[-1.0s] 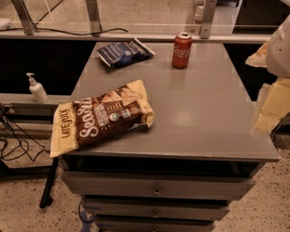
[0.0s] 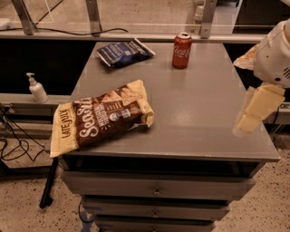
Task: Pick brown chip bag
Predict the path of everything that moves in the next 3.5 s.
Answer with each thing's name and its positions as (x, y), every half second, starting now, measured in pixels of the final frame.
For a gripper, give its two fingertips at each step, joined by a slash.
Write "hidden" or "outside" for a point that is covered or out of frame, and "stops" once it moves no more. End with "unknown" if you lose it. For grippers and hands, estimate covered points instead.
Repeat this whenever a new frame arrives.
brown chip bag: (101, 117) (101, 117) (101, 117) (101, 117) (101, 117) (98, 116) (102, 108) (109, 97)
robot gripper: (234, 64)/(237, 133) (207, 69)/(206, 136) (182, 75)/(179, 138) (158, 80)/(152, 139) (140, 88)/(131, 134) (134, 94)/(130, 121) (134, 86)/(132, 103) (137, 72)/(137, 83)

